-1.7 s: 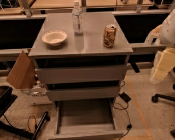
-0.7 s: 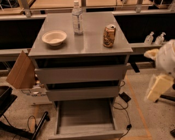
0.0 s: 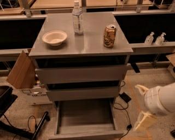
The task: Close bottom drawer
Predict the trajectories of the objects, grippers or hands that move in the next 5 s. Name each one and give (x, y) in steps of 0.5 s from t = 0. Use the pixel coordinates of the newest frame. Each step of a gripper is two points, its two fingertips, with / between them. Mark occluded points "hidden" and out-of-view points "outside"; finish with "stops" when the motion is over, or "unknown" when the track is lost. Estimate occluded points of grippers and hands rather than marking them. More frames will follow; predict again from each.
robot gripper with yellow fingers: (136, 86)/(135, 130) (133, 93)/(127, 132) (128, 100)/(121, 133) (121, 108)/(116, 133) (114, 116)/(111, 133) (111, 123)/(110, 127) (108, 130)/(108, 131) (105, 135)/(105, 136) (104, 138)/(103, 139) (103, 139)/(103, 139) (102, 139)/(102, 139)

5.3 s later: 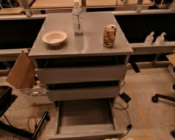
gray drawer: (86, 120) (85, 117) (85, 115) (85, 110) (84, 105) (84, 102) (84, 100) stops
robot gripper with yellow fingers: (102, 139)/(102, 139) (100, 138)/(100, 139) (96, 133)/(96, 135) (94, 127)/(94, 128) (92, 120)/(92, 121) (92, 119)/(92, 120) (92, 113)/(92, 114) (93, 113)/(93, 114) (94, 112)/(94, 113) (94, 113)/(94, 114) (91, 115)/(91, 116)

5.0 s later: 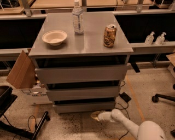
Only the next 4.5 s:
robot gripper with yellow fingers: (91, 115)/(91, 116) (93, 116)/(93, 117) (102, 112)/(102, 113) (109, 105)/(109, 107) (110, 98)/(110, 99) (111, 90)/(111, 92) (113, 90)/(113, 91) (123, 95)/(123, 96) (128, 99)/(128, 100) (130, 102)/(130, 104)

